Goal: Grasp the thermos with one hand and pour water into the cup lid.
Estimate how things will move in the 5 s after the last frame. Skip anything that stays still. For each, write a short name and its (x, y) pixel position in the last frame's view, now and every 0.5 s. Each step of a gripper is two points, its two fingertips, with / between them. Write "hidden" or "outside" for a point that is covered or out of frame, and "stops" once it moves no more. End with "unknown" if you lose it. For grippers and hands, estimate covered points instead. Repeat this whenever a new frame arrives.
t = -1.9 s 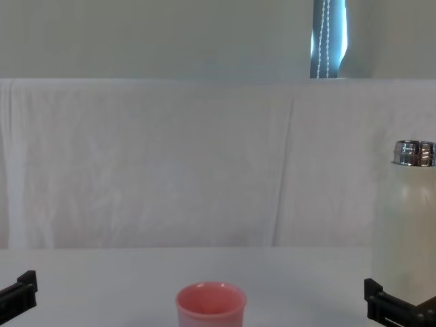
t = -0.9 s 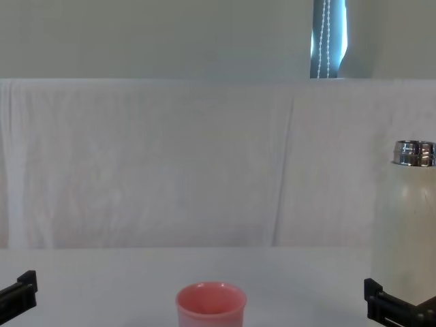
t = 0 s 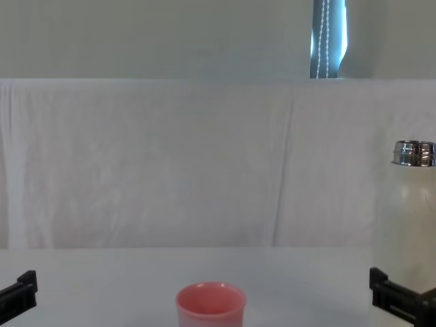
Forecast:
cream thermos with steel neck: (411, 245) (411, 245) (411, 245) (411, 245) (411, 245) (412, 245) (412, 243) (410, 228) (404, 200) (387, 186) (375, 185)
robot's right gripper: (372, 263)/outside (387, 250)/outside (381, 249)/outside (379, 251)/outside (377, 248)/outside (373, 240)/(434, 239) (375, 241)/(433, 240) (373, 224)/(431, 221) (367, 195)/(423, 181) (350, 189)/(404, 157) (339, 193)/(388, 151)

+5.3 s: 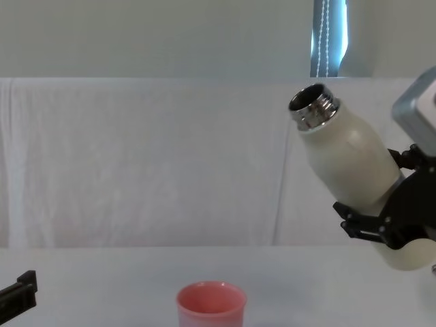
cream thermos with steel neck: (367, 184) (345, 199) (334, 223) (329, 240) (330, 251) (325, 252) (322, 253) (320, 250) (319, 245) (318, 242) (317, 240)
robot's right gripper: (333, 200)/(379, 153) (316, 222)/(354, 167) (308, 249)/(339, 188) (306, 268)/(328, 205) (308, 279)/(326, 216) (303, 284)/(317, 221) (302, 287)/(313, 222) (300, 284)/(310, 219) (299, 278)/(307, 213) (299, 274)/(306, 210) (299, 273)/(305, 208)

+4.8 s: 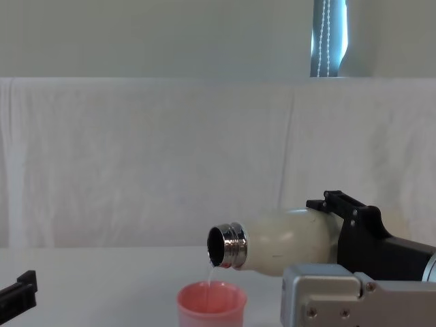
cream thermos with steel neck: (317, 240) (317, 240) (317, 239) (317, 239) (318, 240) (318, 239) (319, 236) (321, 235) (316, 240) (312, 235) (321, 215)
robot's right gripper: (299, 273)/(304, 209) (300, 273)/(305, 208) (300, 272)/(305, 208) (299, 272)/(305, 207) (301, 273)/(305, 208) (301, 271)/(305, 207) (301, 269)/(306, 205) (302, 267)/(307, 204) (295, 272)/(305, 207) (288, 267)/(305, 203) (293, 242)/(321, 183)

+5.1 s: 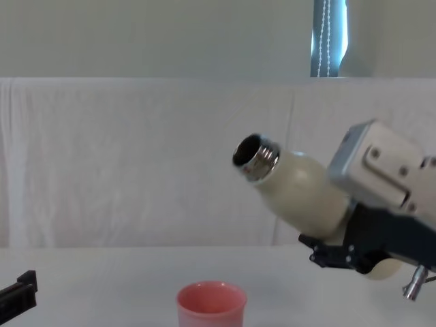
cream thermos with steel neck: (323, 210) (352, 194) (389, 199) (428, 209) (435, 223) (435, 232) (435, 239) (435, 244) stops
robot's right gripper: (297, 235)/(328, 178) (316, 205)/(362, 167) (352, 199)/(404, 176) (399, 201)/outside (422, 216)/outside (432, 223)/outside (428, 233)/outside (425, 237)/outside (423, 239)/outside (420, 240)/outside (421, 242)/outside

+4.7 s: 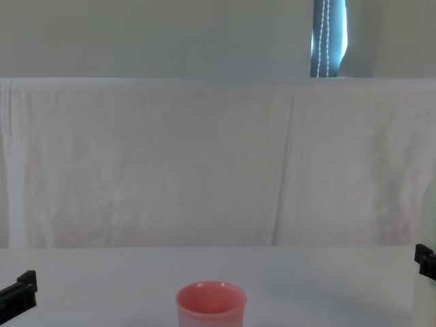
robot's right gripper: (420, 241)/outside (421, 241)/outside (420, 242)/outside (424, 243)/outside outside outside outside (433, 288)/outside (406, 299)/outside (375, 310)/outside (347, 310)/(409, 295)

